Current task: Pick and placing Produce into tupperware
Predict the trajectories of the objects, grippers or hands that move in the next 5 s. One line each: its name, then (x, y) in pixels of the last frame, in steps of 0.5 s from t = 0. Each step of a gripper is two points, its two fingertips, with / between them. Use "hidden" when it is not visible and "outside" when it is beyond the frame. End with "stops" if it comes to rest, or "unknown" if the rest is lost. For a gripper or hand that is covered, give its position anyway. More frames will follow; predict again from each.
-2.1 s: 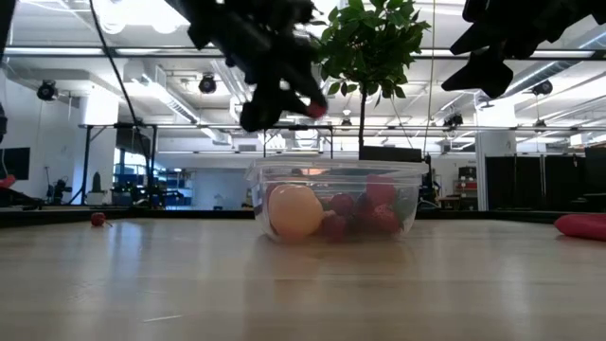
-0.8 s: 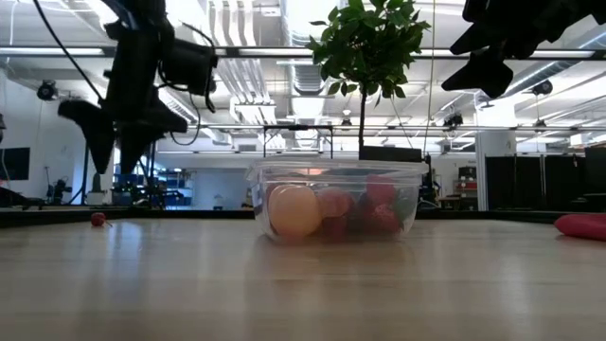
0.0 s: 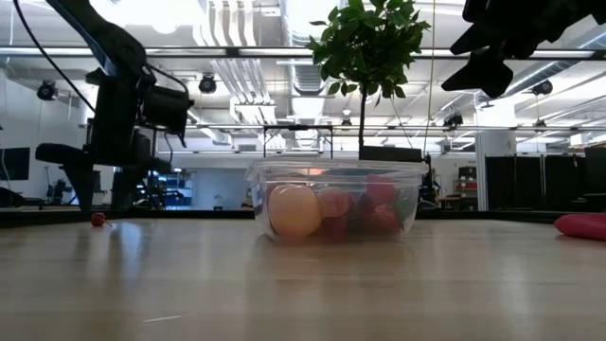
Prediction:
dark red cherry: (98, 219) (95, 219) (97, 219) (99, 220) (115, 207) (190, 146) (266, 84) (325, 103) hidden hidden hidden
robot's left gripper: (89, 209)/(113, 212) (92, 219)/(117, 221) (94, 221)/(112, 222) (91, 219)/(109, 220) (91, 221)/(105, 221) (105, 221)/(112, 220) (271, 89)/(272, 81) (325, 110)/(328, 102) (335, 135)/(348, 113) outside outside

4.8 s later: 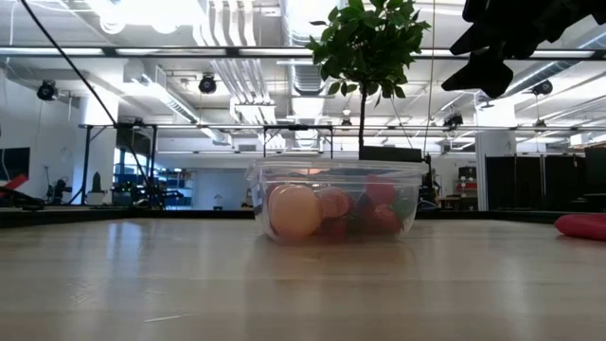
robot's left gripper: outside outside outside outside outside (161, 59)/(151, 38) (164, 68)/(155, 47) stops
robot's right gripper: (452, 54)/(444, 86) (452, 54)/(444, 86) (452, 54)/(444, 86) (452, 54)/(444, 86) (452, 54)/(444, 86) (452, 54)/(444, 86) (452, 54)/(444, 86) (454, 55)/(443, 85) (458, 9)/(442, 48) outside/(481, 29) outside/(497, 36)

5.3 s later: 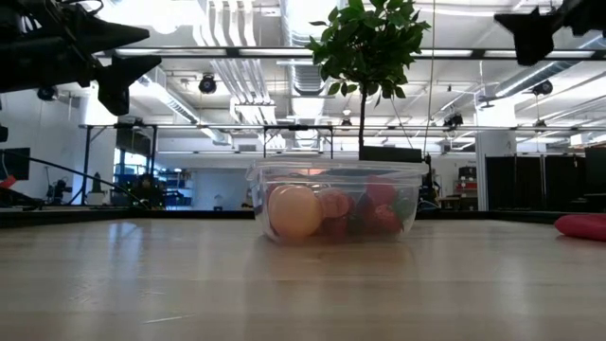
robot's right gripper: outside/(495, 14) (513, 20)/(479, 57) (512, 38)/(478, 74) (511, 51)/(478, 87) (510, 47)/(478, 85) (511, 49)/(477, 83) (490, 66)/(469, 96) (486, 70)/(468, 100) (486, 67)/(468, 97) (485, 71)/(467, 99) (485, 74)/(467, 101)

